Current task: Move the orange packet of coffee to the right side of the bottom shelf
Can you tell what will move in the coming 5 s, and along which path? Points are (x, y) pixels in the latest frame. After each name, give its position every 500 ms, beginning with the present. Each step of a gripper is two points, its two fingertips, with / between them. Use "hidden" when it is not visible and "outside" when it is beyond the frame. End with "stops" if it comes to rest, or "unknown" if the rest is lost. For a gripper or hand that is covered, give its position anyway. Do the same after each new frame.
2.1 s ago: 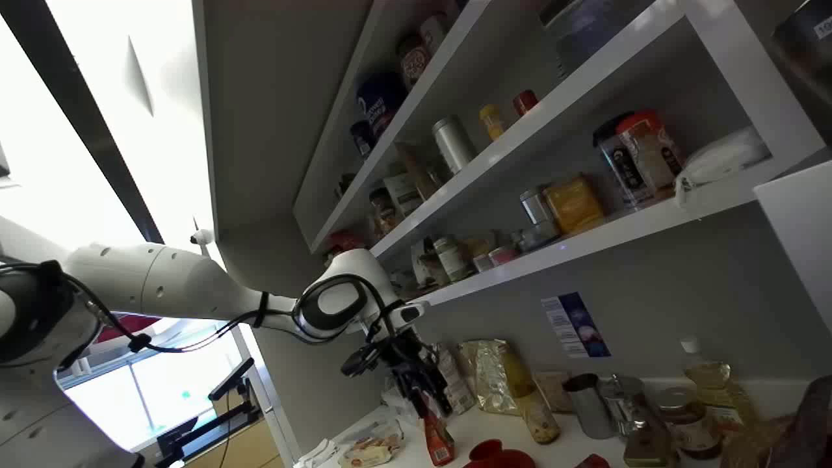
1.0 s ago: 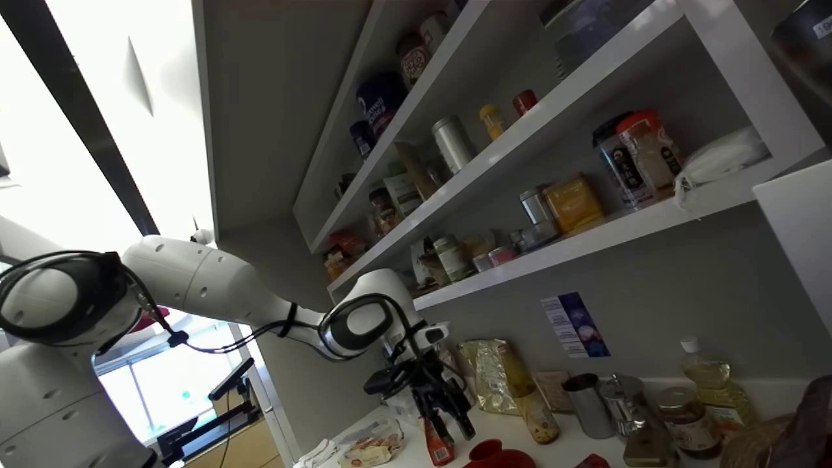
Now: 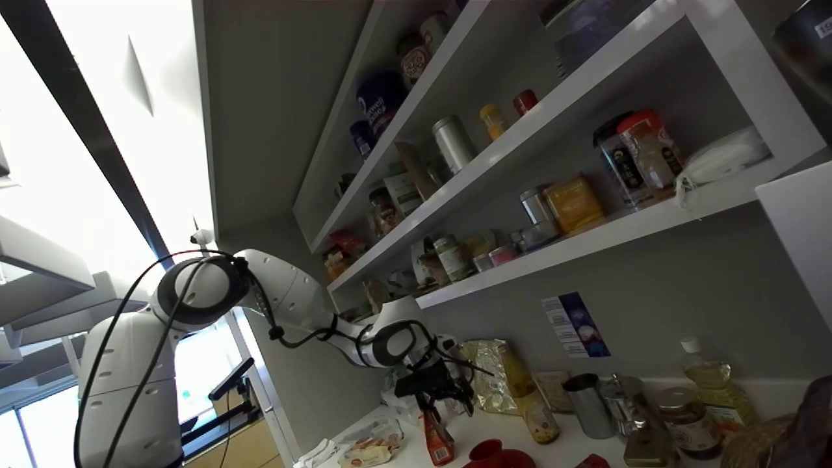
orange coffee packet: (437, 437) (437, 437) (437, 437) (437, 437) (437, 437) (437, 437) (435, 434) (422, 415) (443, 403) (490, 374) (531, 327)
gripper: (472, 415)/(442, 423) (459, 417)/(430, 423) (443, 419)/(415, 426) (441, 412)/(416, 424) (438, 414)/(421, 425) (432, 422)/(429, 424) (428, 420)/(427, 421) (414, 402)/(413, 402) (430, 398)/(430, 398) (481, 376)/(481, 377) (523, 332)/(522, 332)

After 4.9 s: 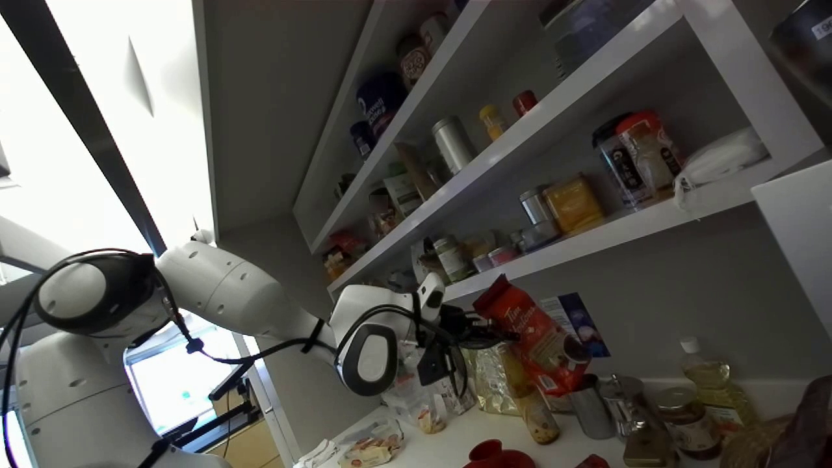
orange coffee packet: (532, 337) (526, 262) (498, 202) (515, 180) (538, 181) (558, 179) (569, 178) stops
gripper: (520, 341)/(519, 341) (512, 266)/(512, 266) (475, 199)/(475, 200) (499, 175)/(499, 175) (522, 188)/(522, 189) (541, 182)/(540, 183) (551, 182)/(550, 182) (554, 184)/(554, 184) (557, 190)/(555, 190) (551, 184)/(537, 196) (510, 193)/(491, 218)

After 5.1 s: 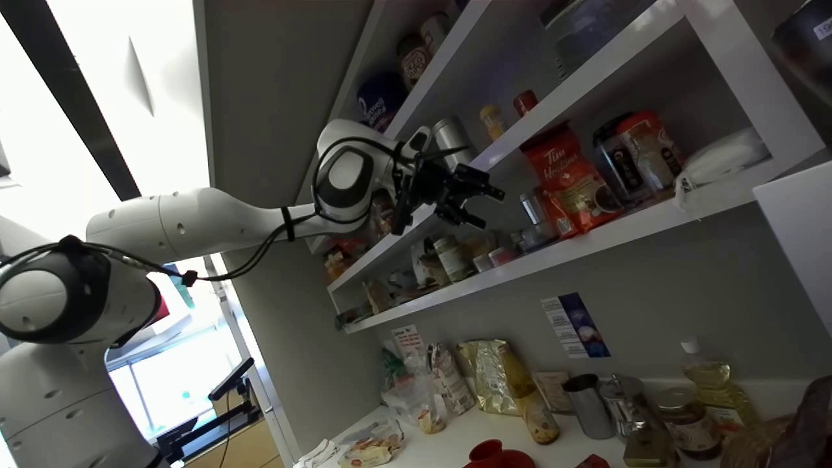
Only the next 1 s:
gripper: (506, 199)/(487, 224) (479, 255)/(460, 275) (445, 332)/(424, 347)

